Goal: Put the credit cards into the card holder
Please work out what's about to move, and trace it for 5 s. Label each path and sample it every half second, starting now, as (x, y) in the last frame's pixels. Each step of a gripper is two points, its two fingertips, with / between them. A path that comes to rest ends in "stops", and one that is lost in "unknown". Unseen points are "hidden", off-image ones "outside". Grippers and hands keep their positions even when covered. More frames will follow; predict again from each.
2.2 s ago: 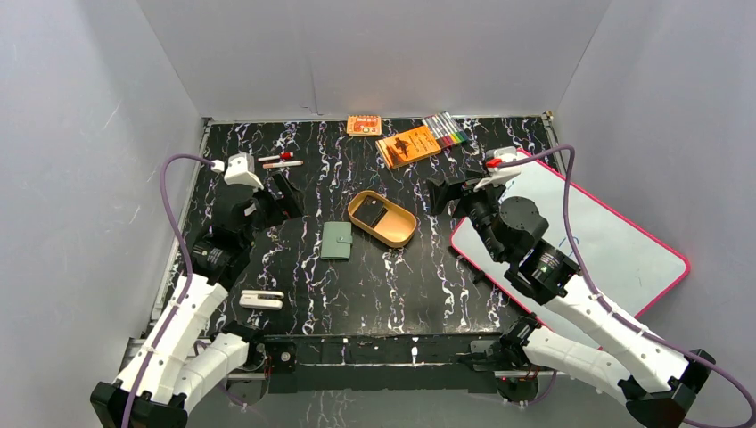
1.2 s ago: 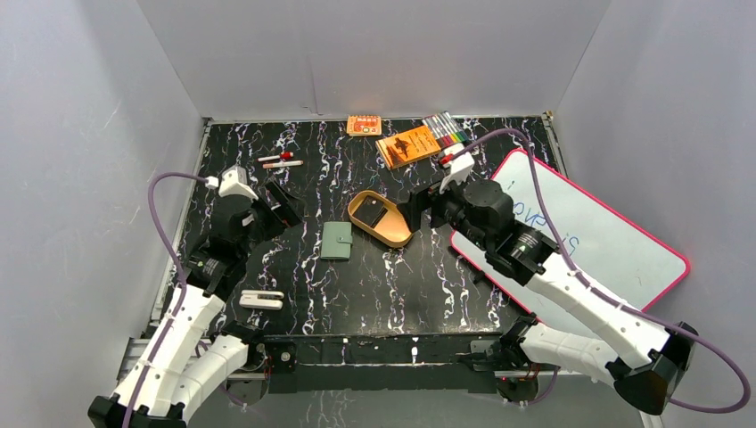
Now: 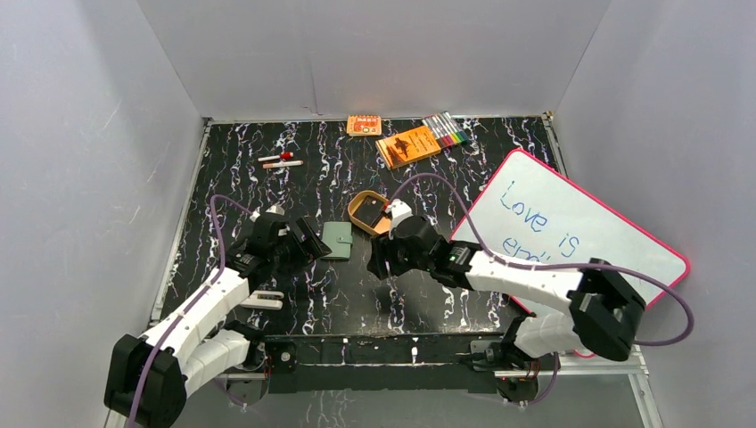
green card holder: (337, 241) (337, 241) (337, 241) (337, 241) (336, 242) (345, 252) (363, 271) (363, 276) stops
robot's left gripper: (306, 266)/(330, 250) (298, 268)/(322, 252) (294, 269)/(318, 253) (294, 268)/(318, 252) (295, 268)/(318, 251) (296, 268)/(319, 251) (322, 280)/(336, 271) (343, 285)/(353, 279) (348, 283)/(354, 279) (352, 278)/(357, 275) (356, 274)/(357, 273)
robot's right gripper: (368, 266)/(386, 258) (344, 255)/(358, 252) (342, 252)/(356, 251) (341, 253)/(354, 253) (344, 253)/(347, 253) (355, 264)/(355, 264) (380, 286)/(380, 286) (379, 289)/(379, 289) (380, 291)/(385, 289) (376, 277)/(383, 274) (364, 276)/(371, 272)

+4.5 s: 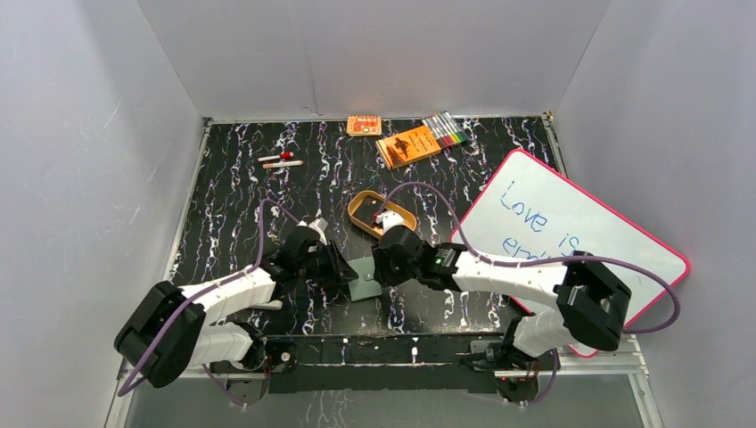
robot's left gripper: (352, 278)/(357, 275) (356, 274)/(357, 274) (354, 278)/(356, 277) (354, 278)/(355, 277) (354, 277)/(355, 277) (354, 277)/(355, 277) (346, 279)/(355, 273) (343, 277)/(362, 266) (330, 278)/(352, 265) (342, 276)/(359, 266) (349, 275)/(361, 268)
robot's right gripper: (375, 277)/(382, 274) (364, 276)/(371, 272) (361, 278)/(371, 273) (361, 278)/(371, 272) (368, 274)/(370, 273) (372, 270)/(372, 270) (381, 264)/(381, 264) (371, 267)/(371, 267) (369, 268)/(369, 268) (365, 268)/(365, 268) (378, 270)/(378, 270)

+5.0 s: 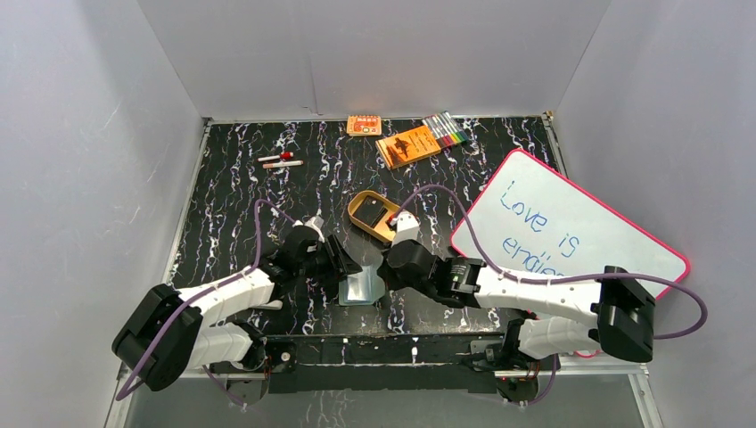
green card holder: (360, 285) (360, 285) (359, 285) (359, 285) (359, 285) (362, 284) (368, 282) (372, 282) (373, 283) stops
robot's left gripper: (349, 275)/(361, 268) (348, 276)/(359, 270) (347, 274)/(360, 267) (350, 269)/(363, 263) (350, 269)/(363, 263) (349, 270)/(362, 263) (347, 270)/(361, 264) (356, 258)/(368, 252) (381, 261)/(386, 259) (383, 272)/(384, 271) (386, 271)/(387, 270)
robot's right gripper: (379, 271)/(379, 271) (393, 279)/(408, 274) (353, 289)/(361, 284) (366, 292)/(373, 288) (363, 296)/(390, 283) (362, 288)/(385, 280) (393, 285)/(396, 285) (398, 289)/(398, 289) (397, 291)/(397, 291) (398, 293)/(403, 293) (395, 281)/(409, 274)

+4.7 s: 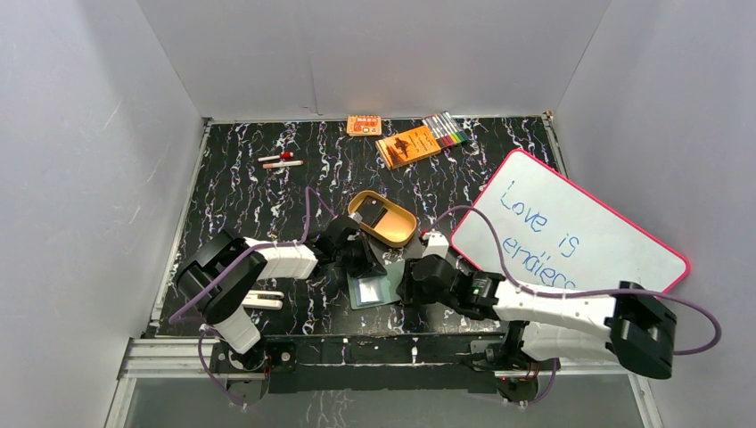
robot's left gripper: (384, 272)/(385, 271) (386, 271)/(387, 270) (386, 271)/(387, 270) (377, 271)/(381, 270) (345, 277)/(362, 267) (341, 288)/(358, 278) (346, 287)/(363, 278) (354, 282)/(371, 274) (368, 270)/(381, 265) (377, 274)/(389, 268) (381, 277)/(393, 272)
robot's right gripper: (398, 290)/(412, 289) (377, 283)/(387, 276) (395, 290)/(399, 289) (399, 291)/(404, 289) (391, 290)/(395, 289) (390, 289)/(394, 289) (388, 290)/(393, 289) (388, 290)/(393, 289) (388, 291)/(396, 290) (387, 291)/(397, 290) (402, 297)/(417, 296)

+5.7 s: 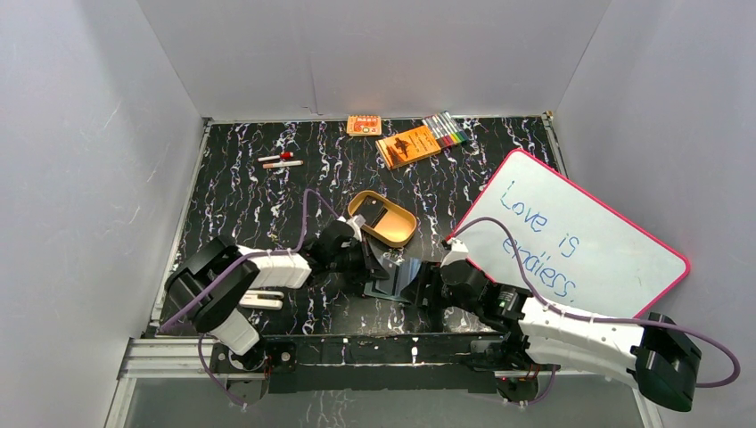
green card holder: (393, 279) (376, 281) (363, 285) (363, 285) (363, 285) (363, 285) (363, 285) (355, 285) stops
robot's left gripper: (388, 276)/(389, 276) (369, 278)/(370, 278) (335, 281)/(352, 276) (351, 266)/(361, 263) (347, 283)/(348, 283) (349, 282)/(351, 281) (350, 281)/(352, 281) (340, 283)/(353, 279) (335, 282)/(357, 275) (332, 276)/(356, 267) (336, 275)/(351, 270)
robot's right gripper: (402, 291)/(421, 292) (395, 284)/(411, 288) (387, 284)/(402, 286) (385, 279)/(397, 280) (389, 285)/(392, 285) (391, 286)/(393, 286) (384, 287)/(388, 287) (370, 283)/(382, 282) (363, 285)/(376, 283) (354, 288)/(369, 285) (351, 288)/(367, 285)

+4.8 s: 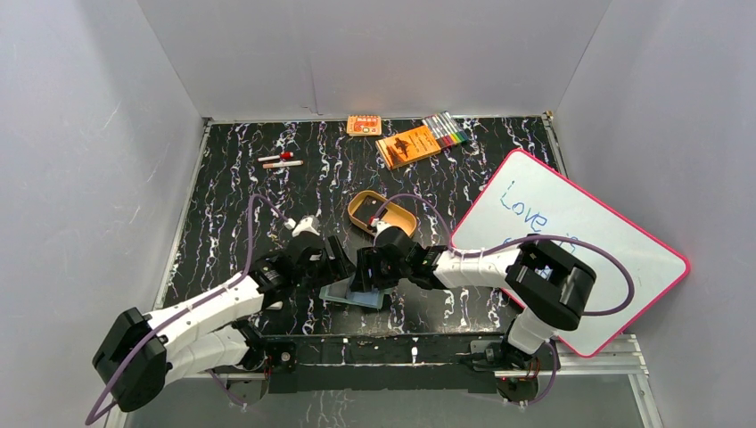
robot's left gripper: (331, 276)/(355, 268) (336, 277)/(341, 275) (307, 282)/(332, 275) (323, 271)/(342, 265) (327, 278)/(338, 274) (340, 273)/(349, 270) (338, 281)/(347, 278) (337, 283)/(346, 279) (309, 278)/(328, 270) (312, 287)/(326, 280) (314, 288)/(328, 281)
robot's right gripper: (352, 288)/(367, 285) (353, 287)/(369, 284) (362, 285)/(378, 283) (367, 285)/(380, 286) (363, 274)/(377, 275) (365, 281)/(379, 282) (357, 281)/(370, 283) (355, 279)/(368, 281) (359, 277)/(372, 278) stops

